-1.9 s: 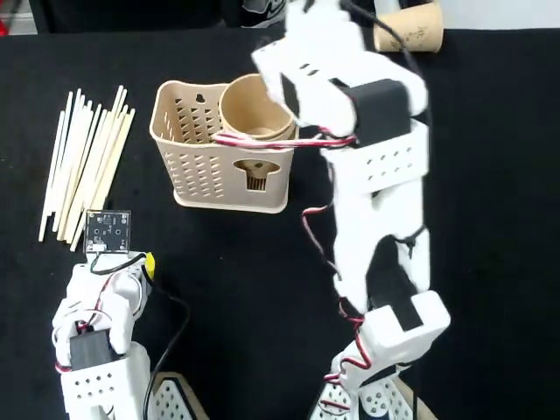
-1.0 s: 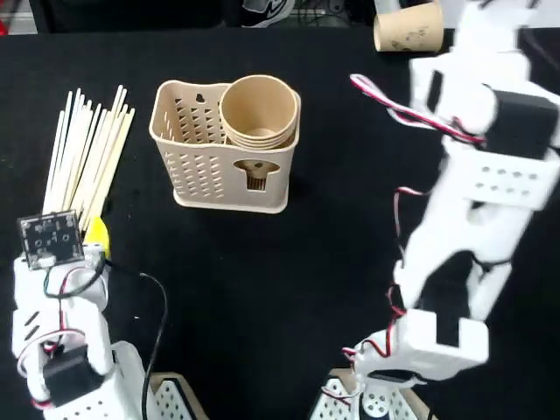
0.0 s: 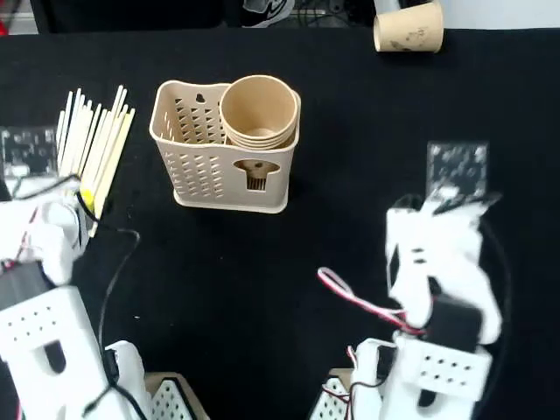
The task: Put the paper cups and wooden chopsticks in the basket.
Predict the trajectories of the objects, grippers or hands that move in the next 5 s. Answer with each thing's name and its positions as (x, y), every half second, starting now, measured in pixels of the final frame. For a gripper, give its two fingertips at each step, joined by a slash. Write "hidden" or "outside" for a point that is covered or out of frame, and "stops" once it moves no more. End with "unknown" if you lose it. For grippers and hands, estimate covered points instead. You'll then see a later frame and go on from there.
wooden chopstick: (110, 175) (109, 175) (107, 175) (105, 175) (94, 174) (84, 173) (88, 171) (103, 170) (117, 169) stops
wooden chopstick: (98, 177) (98, 177) (98, 177) (98, 177) (88, 174) (79, 171) (71, 155) (66, 144) (84, 164) (115, 201) (114, 201)
wooden chopstick: (95, 175) (95, 175) (95, 175) (95, 175) (86, 172) (77, 168) (67, 148) (63, 136) (64, 147) (93, 198) (137, 240)
wooden chopstick: (89, 177) (89, 177) (89, 177) (89, 177) (82, 172) (74, 168) (64, 145) (59, 131) (59, 139) (81, 158) (131, 173)
wooden chopstick: (83, 175) (83, 175) (83, 175) (83, 175) (78, 171) (74, 166) (61, 135) (56, 114) (53, 112) (50, 119) (71, 142)
wooden chopstick: (87, 173) (87, 173) (87, 173) (87, 173) (80, 170) (74, 166) (61, 135) (56, 114) (53, 112) (48, 121) (72, 157)
wooden chopstick: (100, 168) (100, 168) (100, 168) (100, 168) (88, 165) (77, 163) (62, 128) (56, 105) (53, 100) (46, 103) (51, 108)
wooden chopstick: (79, 168) (79, 168) (79, 168) (79, 168) (75, 165) (72, 163) (58, 128) (53, 105) (50, 100) (44, 102) (44, 98)
wooden chopstick: (91, 170) (91, 170) (91, 170) (91, 170) (83, 166) (74, 163) (60, 128) (54, 105) (51, 100) (44, 102) (44, 98)
wooden chopstick: (99, 149) (99, 149) (98, 149) (97, 149) (87, 149) (77, 149) (60, 108) (52, 79) (47, 67) (38, 68) (31, 66)
wooden chopstick: (101, 152) (101, 152) (101, 152) (100, 152) (89, 152) (79, 152) (61, 111) (53, 81) (49, 70) (40, 70) (33, 70)
left gripper: (61, 192)/(87, 187) (66, 168)/(101, 163) (67, 158)/(110, 150) (68, 149)/(119, 137) (73, 147)/(106, 140) (77, 145)/(93, 142) (55, 103)/(71, 98) (46, 72)/(64, 67) (43, 59)/(62, 54) (32, 56)/(51, 50) (23, 55)/(42, 48)
right gripper: (407, 199)/(424, 199) (359, 223)/(372, 220) stops

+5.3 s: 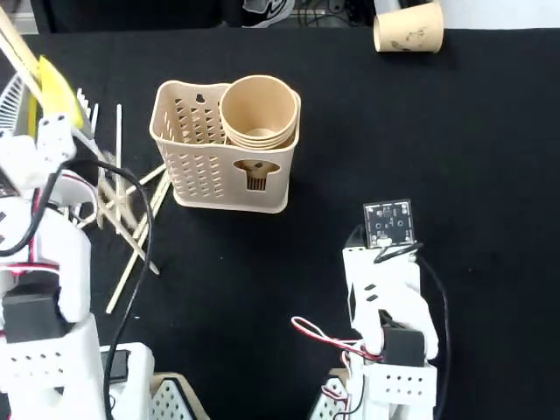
wooden chopstick: (101, 184) (143, 216) (186, 248) (220, 274) stops
wooden chopstick: (109, 214) (152, 243) (194, 273) (227, 296) stops
wooden chopstick: (61, 118) (134, 176) (208, 234) (266, 281) stops
wooden chopstick: (48, 101) (55, 155) (63, 209) (68, 252) stops
wooden chopstick: (48, 101) (56, 166) (64, 231) (70, 283) stops
wooden chopstick: (31, 66) (71, 59) (112, 53) (146, 51) (152, 74) (165, 90) (177, 105) stops
wooden chopstick: (32, 72) (71, 64) (111, 56) (144, 53) (150, 74) (159, 103) (169, 132) (169, 125) (174, 114) stops
left gripper: (23, 66)/(41, 56) (61, 56)/(78, 47) (99, 45)/(114, 38) (132, 41)/(146, 35) (146, 71)/(159, 66) (150, 91)/(173, 88) (153, 111)/(187, 110) (81, 145)/(115, 143) (30, 161)/(60, 154) (34, 167)/(63, 158) (45, 165)/(70, 158)

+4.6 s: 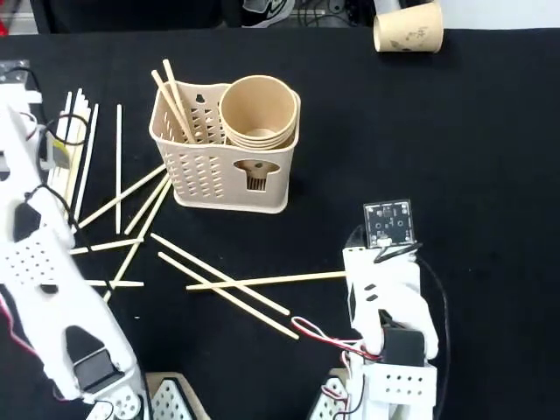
wooden chopstick: (52, 176) (56, 175) (60, 173) (42, 157) (37, 151) (37, 150) (22, 136) (44, 165) hidden hidden hidden
wooden chopstick: (59, 154) (63, 152) (67, 151) (46, 129) (37, 128) (35, 129) (13, 92) (22, 79) (34, 101) (71, 134) (124, 176)
wooden chopstick: (66, 152) (69, 152) (71, 152) (49, 132) (39, 132) (38, 134) (16, 98) (24, 86) (38, 106) (76, 141) (129, 188)
wooden chopstick: (69, 159) (68, 159) (68, 159) (43, 142) (37, 137) (36, 136) (12, 105) (19, 96) (29, 124) (36, 122) (39, 101)
wooden chopstick: (73, 166) (71, 165) (69, 165) (43, 148) (37, 143) (36, 142) (12, 110) (21, 103) (31, 129) (54, 147) (86, 157)
wooden chopstick: (75, 173) (74, 173) (72, 173) (65, 175) (63, 175) (63, 175) (63, 175) (63, 175) (63, 175) hidden hidden
left gripper: (37, 168)/(66, 159) (47, 164)/(71, 157) (57, 160)/(76, 155) (36, 144)/(50, 139) (30, 139)/(44, 133) (29, 138)/(43, 132) (6, 107)/(21, 102) (17, 101)/(33, 96) (30, 131)/(46, 126) (34, 128)/(51, 122) (33, 102)/(51, 95)

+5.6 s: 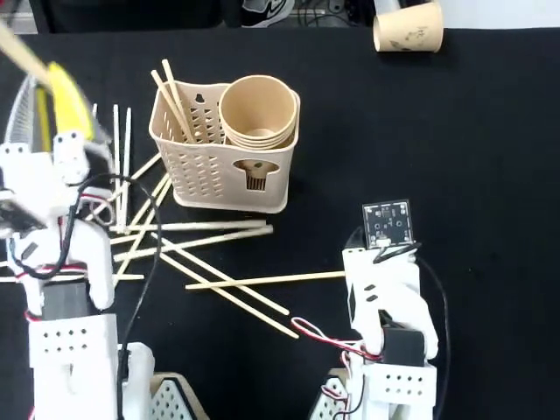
wooden chopstick: (176, 112) (169, 105) (162, 99) (162, 98) (172, 108) (176, 112) stops
wooden chopstick: hidden hidden hidden (44, 165) (44, 165) (44, 165) (45, 166) (46, 166) (49, 166) (57, 156) (58, 129)
wooden chopstick: (188, 227) (188, 222) (189, 218) stops
wooden chopstick: (44, 74) (98, 113) (153, 152) (187, 207) (192, 287) (194, 319) stops
left gripper: (32, 72)/(51, 62) (75, 79)/(99, 71) (119, 87)/(146, 80) (114, 108)/(144, 101) (38, 150)/(65, 141) (13, 168)/(40, 159) (23, 171)/(51, 162) (33, 173)/(58, 165) (41, 170)/(53, 166) (55, 163)/(65, 159) (62, 148)/(73, 143)

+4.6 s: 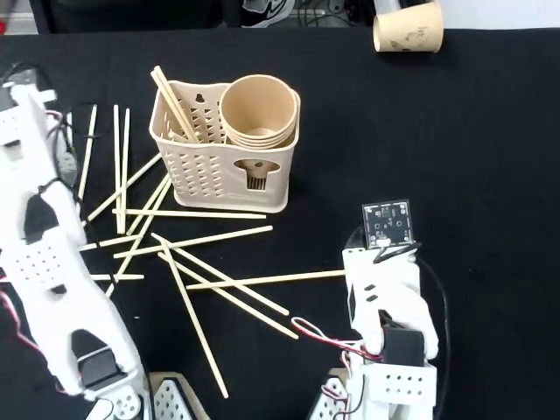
wooden chopstick: (59, 153) (58, 123) (83, 95) (144, 80) (174, 91) (200, 141) (253, 228) (266, 258) stops
wooden chopstick: (85, 166) (85, 166) (85, 166) (85, 166) (85, 166) (85, 166) (85, 166) (85, 166) (85, 166) (75, 167) (61, 168)
left gripper: (58, 161)/(68, 157) (63, 144)/(74, 140) (92, 123)/(104, 119) (147, 99)/(158, 95) (171, 96)/(190, 91) (152, 110)/(180, 103) (98, 129)/(133, 119) (59, 164)/(93, 157) (60, 171)/(93, 165) (56, 165)/(80, 159) (41, 160)/(54, 155)

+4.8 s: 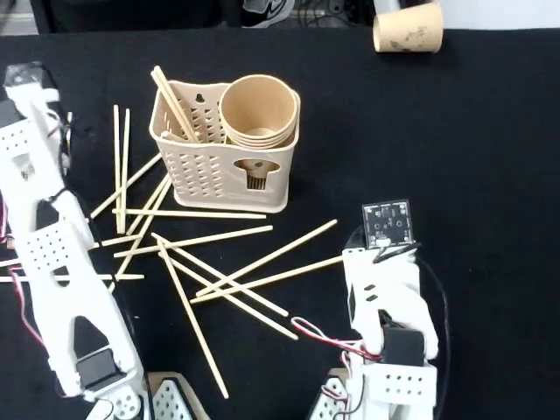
left gripper: (54, 159)/(66, 155) (22, 160)/(34, 155) (3, 161)/(15, 156) outside outside outside outside outside (0, 185)/(43, 175) (0, 168)/(29, 160) (0, 152)/(16, 145)

